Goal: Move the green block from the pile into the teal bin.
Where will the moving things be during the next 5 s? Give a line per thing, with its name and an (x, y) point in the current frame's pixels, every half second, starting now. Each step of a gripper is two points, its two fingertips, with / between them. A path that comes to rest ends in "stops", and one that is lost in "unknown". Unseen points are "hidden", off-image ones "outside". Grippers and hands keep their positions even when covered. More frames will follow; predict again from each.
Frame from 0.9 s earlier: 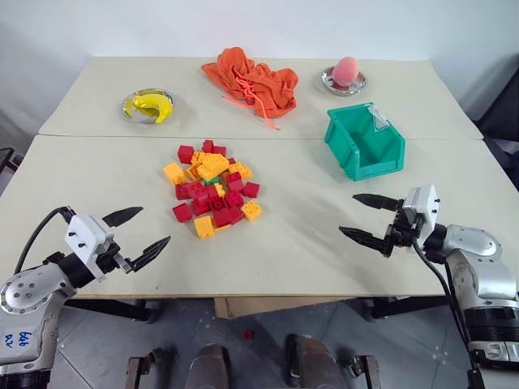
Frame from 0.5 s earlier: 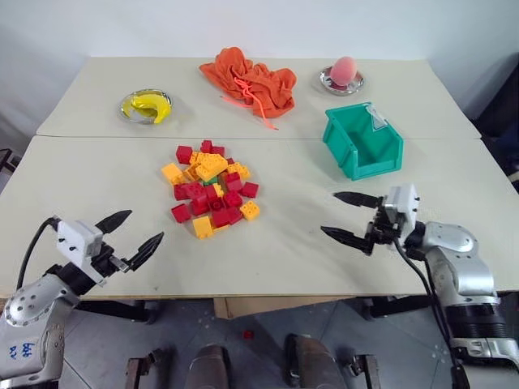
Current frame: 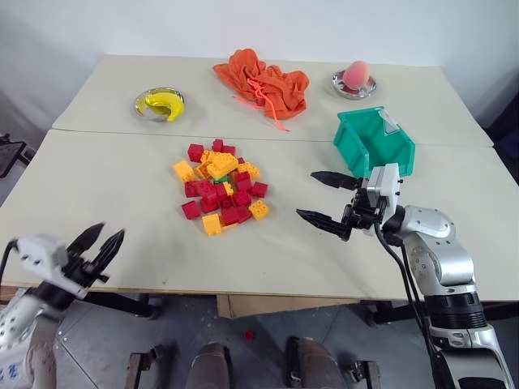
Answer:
green block: (220, 176) (216, 176) (217, 175) (215, 175) (216, 175) (214, 175) (215, 174) (221, 180) (209, 167) (243, 182) (290, 206)
large yellow block: (222, 165) (218, 165) (212, 151) (208, 148) (208, 148) (207, 149) (208, 149) (207, 150) (209, 149) stops
small yellow block: (183, 171) hidden hidden (173, 166) (174, 166) hidden (174, 166) (170, 166) hidden hidden hidden
small red block: (191, 210) (187, 211) (189, 211) (188, 211) (189, 211) (187, 212) (188, 212) (182, 213) (175, 214) stops
left gripper: (105, 223)/(125, 229) (230, 176)/(234, 178) (211, 158)/(215, 160) (206, 183)/(208, 185) (133, 203)/(153, 218) (173, 179)/(199, 194) (206, 167)/(229, 178) (217, 175)/(231, 187) (209, 161)/(216, 178) (220, 162)/(225, 187) (238, 168)/(242, 201)
right gripper: (310, 174)/(296, 210) (315, 176)/(298, 211) (321, 176)/(302, 209) (317, 177)/(299, 211) (314, 179)/(296, 211) (313, 175)/(295, 208) (315, 176)/(296, 208) (315, 179)/(293, 210) (314, 184)/(291, 214) (331, 192)/(309, 222) (353, 201)/(332, 230)

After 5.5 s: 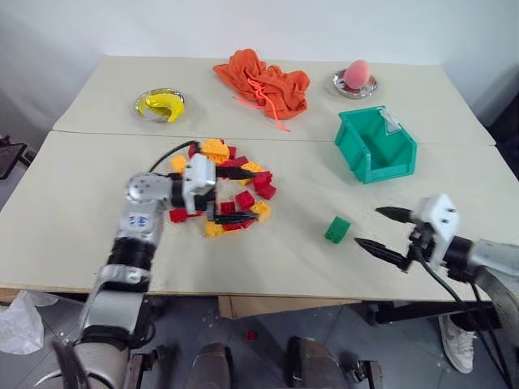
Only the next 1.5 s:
green block: (337, 229) (336, 229) (379, 143) (371, 156)
left gripper: (256, 174)/(259, 216) (234, 206)/(239, 246) (219, 169)/(240, 199) (215, 165)/(238, 191)
right gripper: (375, 209)/(354, 238) (336, 216)/(323, 238) (376, 139)/(359, 148) (388, 130)/(367, 131)

